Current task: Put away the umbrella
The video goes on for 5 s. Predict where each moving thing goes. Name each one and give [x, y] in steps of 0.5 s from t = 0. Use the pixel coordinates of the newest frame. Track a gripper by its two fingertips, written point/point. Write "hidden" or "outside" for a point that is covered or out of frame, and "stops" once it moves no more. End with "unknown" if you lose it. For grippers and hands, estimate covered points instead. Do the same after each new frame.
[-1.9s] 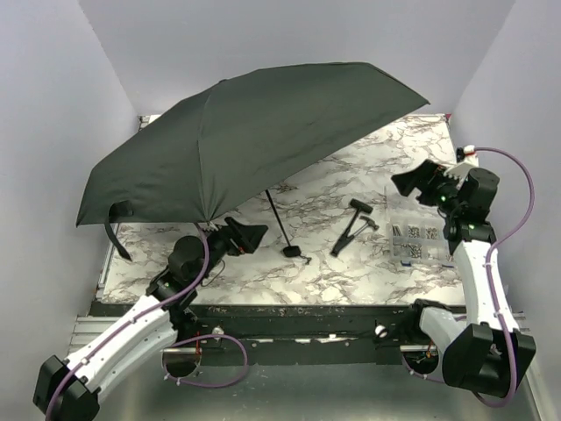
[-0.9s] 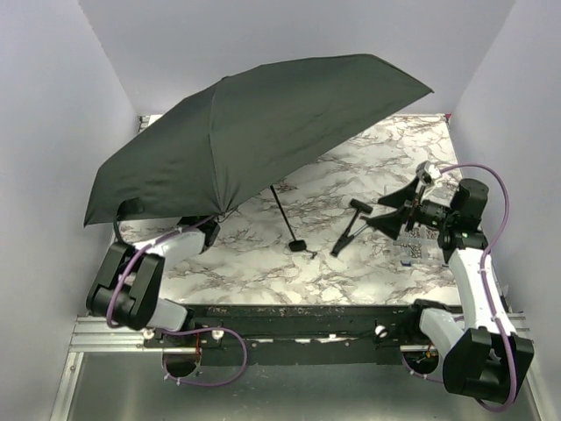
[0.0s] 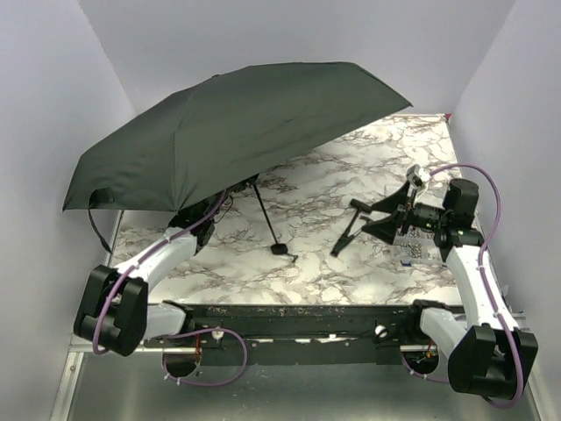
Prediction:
dark green folding umbrella: [230, 137] [218, 134] [216, 133] [215, 126] [239, 128] [269, 133] [294, 144] [298, 162] [306, 177] [316, 193] [322, 202]
robot's left gripper: [248, 163]/[260, 158] [239, 167]/[253, 163] [219, 173]/[236, 166] [244, 159]/[245, 158] [283, 160]/[284, 161] [303, 166]/[304, 166] [311, 165]/[312, 165] [283, 154]/[291, 157] [297, 156]/[297, 156] [313, 168]/[313, 168] [278, 158]/[284, 167]
robot's right gripper: [363, 226]/[372, 206] [363, 226]/[372, 205] [363, 226]/[371, 206] [362, 228]/[370, 207] [323, 210]/[325, 185] [299, 206]/[300, 189] [299, 202]/[299, 202] [306, 220]/[306, 219] [308, 220]/[304, 210] [297, 204]/[296, 203] [300, 211]/[299, 209]

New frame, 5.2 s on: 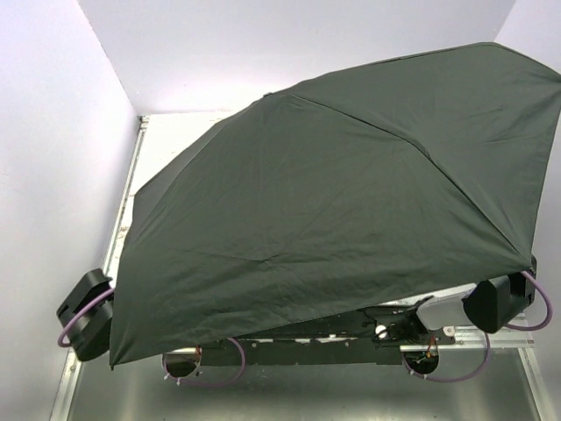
dark green folding umbrella: [324, 202] [326, 201] [326, 199] [325, 193] [317, 186] [300, 162] [269, 155] [272, 155] [310, 164] [327, 145] [331, 138]
robot's left gripper: [276, 147]/[282, 154] [274, 126]/[278, 129] [281, 121]/[285, 120] [289, 122]/[290, 122] [292, 140]/[293, 139] [321, 156]/[322, 156] [288, 143]/[290, 142] [261, 118]/[263, 117] [330, 166]/[332, 166] [338, 212]/[346, 215] [261, 259]/[263, 297]
robot's right gripper: [299, 210]/[298, 209] [299, 210]/[298, 209] [300, 210]/[298, 209] [298, 204]/[297, 203] [312, 191]/[311, 190] [326, 192]/[326, 191] [334, 218]/[336, 202] [334, 216]/[334, 215] [316, 185]/[317, 184] [342, 163]/[343, 162] [348, 151]/[348, 150]

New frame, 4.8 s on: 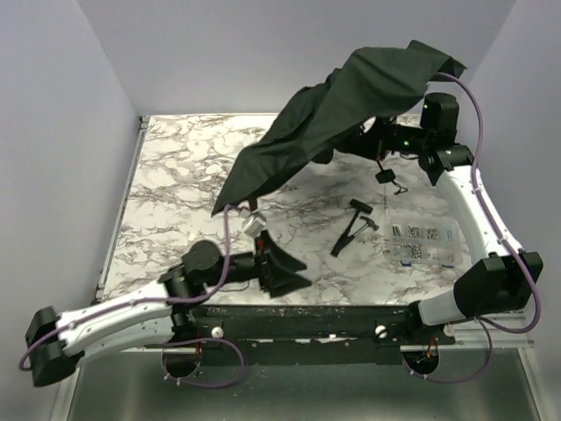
dark green folding umbrella: [337, 123] [323, 156] [323, 180] [327, 188] [328, 192] [329, 199] [324, 201] [314, 185] [311, 163] [312, 153] [312, 155]
robot's left gripper: [307, 264]/[312, 279] [227, 230]/[242, 270] [215, 197]/[245, 218] [237, 232]/[253, 228] [242, 245]/[251, 239] [255, 236]/[262, 232] [268, 200]/[269, 199] [261, 194]/[264, 193] [231, 205]/[244, 201] [238, 242]/[243, 224] [238, 256]/[240, 231]
robot's right gripper: [345, 147]/[345, 147] [339, 163]/[339, 162] [337, 179]/[337, 178] [340, 185]/[340, 183] [334, 188]/[334, 186] [333, 193]/[332, 191] [333, 207]/[332, 206] [326, 193]/[326, 191] [326, 163]/[326, 161] [330, 154]/[330, 152] [328, 156]/[328, 154]

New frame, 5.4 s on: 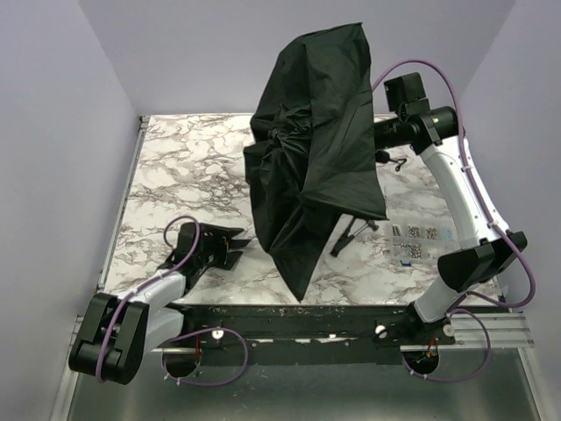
dark green folding umbrella: [313, 156] [315, 162] [320, 173] [321, 201] [316, 224] [310, 239] [302, 239] [293, 236] [285, 233] [283, 227] [284, 220]
robot's left gripper: [240, 249]/[240, 228] [237, 237]/[237, 236] [239, 218]/[239, 218] [242, 197]/[242, 197] [248, 196]/[248, 196] [250, 180]/[250, 180] [260, 178]/[260, 178] [270, 163]/[270, 163] [262, 155]/[262, 155] [260, 161]/[260, 161] [265, 158]/[265, 158]
robot's right gripper: [328, 158]/[328, 156] [329, 162]/[329, 160] [335, 177]/[335, 175] [338, 213]/[337, 211] [333, 239]/[332, 237] [332, 258]/[331, 256] [328, 271]/[327, 269] [318, 240]/[317, 238] [314, 246]/[313, 244] [311, 253]/[310, 252] [311, 251]/[311, 250]

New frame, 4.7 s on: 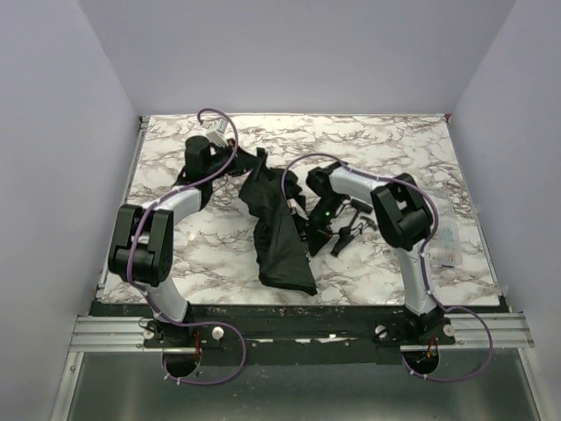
dark green folding umbrella: [282, 225] [285, 217] [286, 214] [286, 211] [286, 210] [286, 209] [286, 207] [286, 207] [287, 207] [289, 209] [294, 216]
robot's left gripper: [260, 159]/[261, 159] [267, 157]/[267, 157] [277, 152]/[278, 153] [258, 114]/[274, 120] [239, 156]/[259, 181] [237, 154]/[259, 170] [254, 144]/[266, 144] [278, 186]/[283, 186] [284, 214]/[288, 213] [288, 224]/[295, 223] [280, 203]/[293, 200]
robot's right gripper: [312, 254]/[311, 253] [312, 246]/[312, 246] [312, 239]/[311, 239] [312, 239]/[311, 236] [314, 224]/[312, 216] [326, 216]/[324, 204] [286, 276]/[284, 272] [293, 259]/[292, 255] [287, 233]/[287, 229] [299, 247]/[297, 239] [313, 264]/[307, 251]

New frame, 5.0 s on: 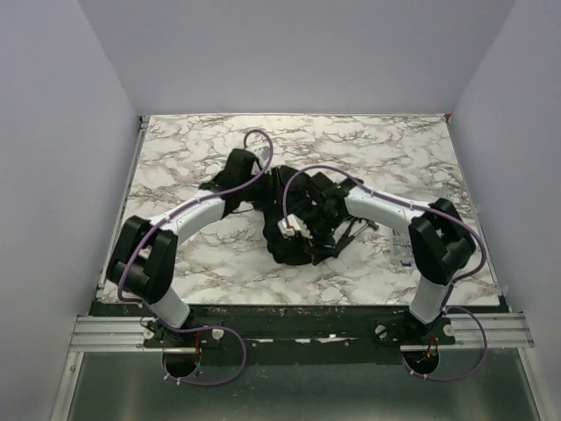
robot's left gripper: [280, 204]/[293, 201] [263, 176]/[272, 175] [262, 191]/[263, 191] [276, 219]/[276, 219] [282, 225]/[282, 225] [275, 219]/[276, 219] [277, 220]/[279, 220] [278, 220]/[280, 220] [284, 226]/[286, 226] [293, 229]/[295, 229] [297, 232]/[299, 232]
robot's right gripper: [313, 264]/[307, 251] [313, 280]/[306, 269] [307, 265]/[305, 261] [295, 246]/[293, 243] [302, 248]/[299, 241] [325, 273]/[313, 257] [314, 247]/[298, 214] [314, 251]/[298, 224] [312, 255]/[297, 230] [307, 249]/[294, 226] [303, 245]/[292, 225]

